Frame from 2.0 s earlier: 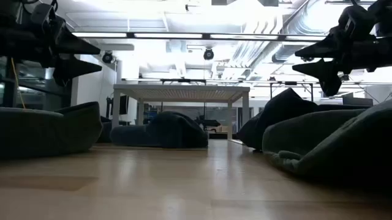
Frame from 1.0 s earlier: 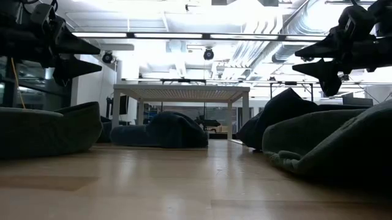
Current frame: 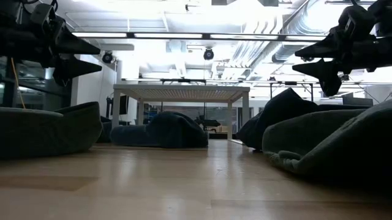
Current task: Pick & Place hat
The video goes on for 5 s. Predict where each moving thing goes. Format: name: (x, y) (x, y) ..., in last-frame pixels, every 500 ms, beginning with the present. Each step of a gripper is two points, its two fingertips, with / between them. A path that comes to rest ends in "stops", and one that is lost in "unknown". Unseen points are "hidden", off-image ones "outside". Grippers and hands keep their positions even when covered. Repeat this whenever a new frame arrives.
robot's right gripper: (295, 55)/(293, 67) (295, 55)/(293, 67) (295, 55)/(293, 67) (296, 42)/(293, 56) (288, 50)/(294, 55) (262, 76)/(271, 78) (273, 103)/(282, 103) (281, 126)/(290, 125) (287, 133)/(295, 131) (289, 131)/(290, 131) (285, 96)/(285, 96)

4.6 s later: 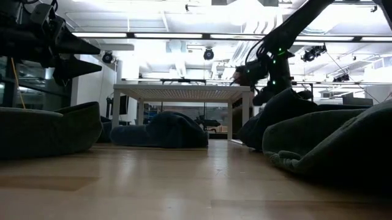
dark green baseball cap: hidden hidden (270, 80) (260, 65) (251, 50) (249, 45) (244, 41) (227, 32) (210, 27) (213, 27) (217, 28)
robot's left gripper: (103, 70)/(101, 54) (103, 70)/(101, 54) (103, 70)/(101, 54) (103, 70)/(101, 54) (105, 58)/(103, 40) (105, 52)/(105, 32) (106, 36)/(103, 14) outside outside outside outside
robot's right gripper: (289, 127)/(289, 127) (284, 88)/(284, 88) (275, 54)/(275, 54) (271, 39)/(271, 39) (262, 25)/(262, 25) (260, 20)/(260, 20) (255, 16)/(255, 16) (241, 11)/(241, 11) (228, 1)/(228, 1) outside (229, 4)/(229, 4)

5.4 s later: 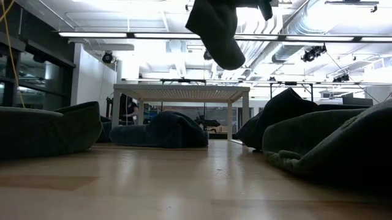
dark green baseball cap: (216, 28) (219, 29) (223, 30) (213, 28) (182, 23) (157, 15) (145, 26) (145, 48) (155, 67) (160, 74) (162, 77)
robot's left gripper: outside outside outside outside outside outside outside (154, 7)/(154, 7) (161, 50)/(161, 50) (164, 59)/(164, 59) (163, 61)/(164, 59)
robot's right gripper: (229, 4)/(229, 4) (229, 3)/(229, 3) (229, 3)/(229, 3) (231, 0)/(232, 1) outside outside outside outside/(244, 2) outside/(244, 3) (240, 7)/(242, 11) (240, 9)/(242, 13)

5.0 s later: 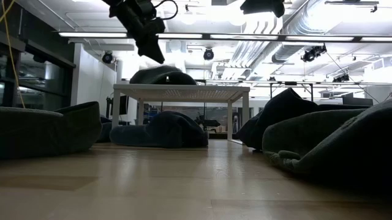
robot's left gripper: (163, 61)/(164, 59) (163, 49)/(166, 45) (174, 36)/(179, 35) (181, 52)/(187, 56) (174, 59)/(180, 64) (172, 65)/(177, 71) (172, 66)/(176, 72) (172, 71)/(172, 71) (158, 72)/(158, 72) (151, 75)/(151, 75) (153, 68)/(153, 68)

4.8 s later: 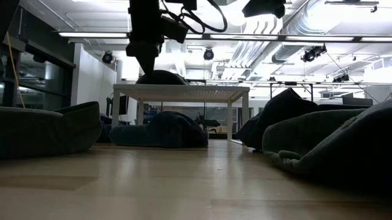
robot's left gripper: (150, 75)/(150, 75) (164, 43)/(164, 43) (172, 47)/(173, 46) (166, 65)/(168, 60) (169, 87)/(170, 83) (174, 89)/(174, 85) (173, 93)/(173, 88) (172, 95)/(173, 91) (168, 93)/(168, 93) (168, 84)/(168, 84) (164, 86)/(164, 86)
robot's right gripper: (242, 12)/(244, 15) (242, 13)/(244, 16) (244, 16)/(246, 20) (250, 24)/(252, 28) (252, 27)/(254, 31) stops

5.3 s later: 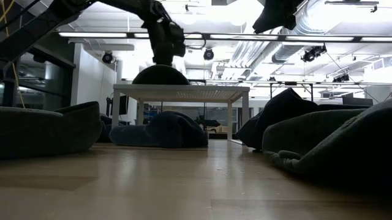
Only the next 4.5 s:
dark green baseball cap: (161, 76) (161, 76) (161, 76) (156, 76) (150, 75) stops
robot's left gripper: (169, 81)/(169, 79) (187, 63)/(187, 59) (199, 71)/(200, 68) (189, 85)/(190, 83) (184, 86)/(184, 84) (190, 65)/(192, 64) (149, 47)/(152, 46) (122, 79)/(126, 77) (86, 96)/(96, 95) (83, 105)/(95, 107)
robot's right gripper: (253, 28)/(255, 32) (253, 30)/(255, 33) (254, 32)/(256, 35) (254, 31)/(256, 34) (254, 31)/(256, 34) (254, 31)/(257, 35) (256, 32)/(258, 36) (259, 36)/(261, 39) stops

